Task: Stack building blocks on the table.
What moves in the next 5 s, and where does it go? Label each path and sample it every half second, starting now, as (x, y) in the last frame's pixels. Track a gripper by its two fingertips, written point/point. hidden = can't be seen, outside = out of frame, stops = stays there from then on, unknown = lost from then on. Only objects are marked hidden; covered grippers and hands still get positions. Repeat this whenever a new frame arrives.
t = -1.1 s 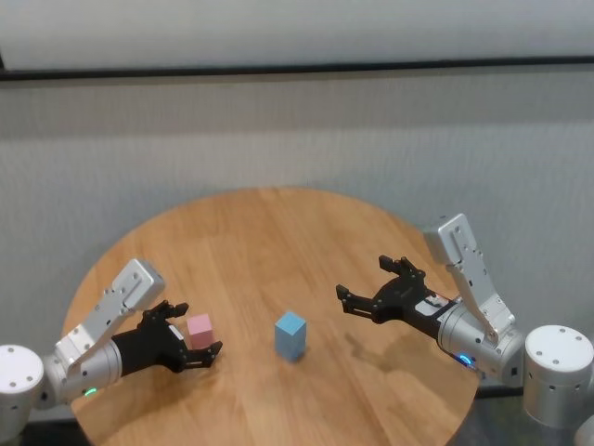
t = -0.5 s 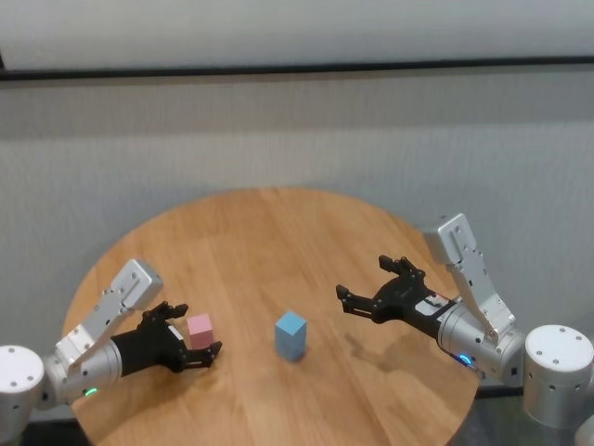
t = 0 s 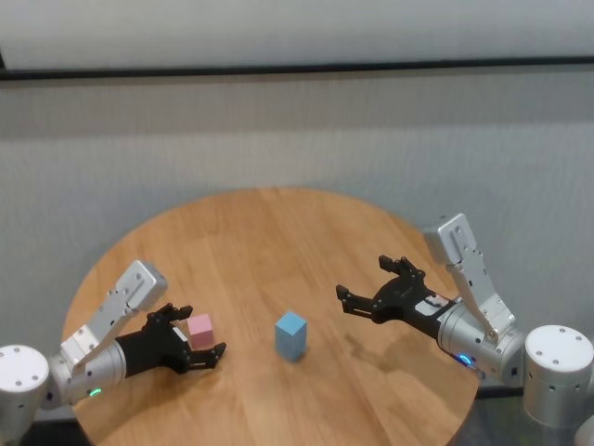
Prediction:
pink block: (200, 332) (200, 332) (198, 332) (195, 330) (208, 326) (225, 321) (242, 316) (254, 313) (265, 311) (276, 308) (282, 307)
robot's left gripper: (192, 305)/(223, 340) (194, 307)/(222, 337) (198, 311)/(215, 330) (197, 310)/(210, 324) (202, 295)/(215, 310) (223, 288)/(237, 306) (243, 292)/(257, 310) (261, 289)/(275, 307) (274, 288)/(288, 304) (280, 289)/(295, 304) (284, 288)/(299, 303)

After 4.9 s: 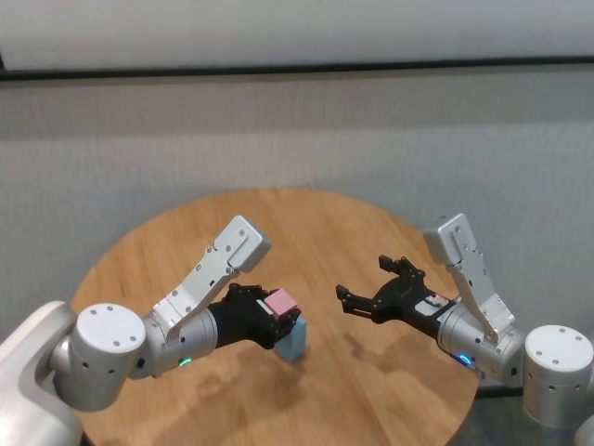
pink block: (281, 308) (286, 305) (289, 308) (289, 305) (289, 304) (288, 307) (291, 309) (292, 311) stops
robot's left gripper: (283, 288)/(298, 303) (288, 288)/(303, 302) (289, 289)/(304, 304) (289, 287)/(304, 302) (290, 286)/(305, 301) (290, 289)/(305, 303) (292, 291)/(307, 306) (294, 293)/(309, 307) (292, 290)/(311, 309) (281, 272)/(312, 302) (245, 247)/(284, 281)

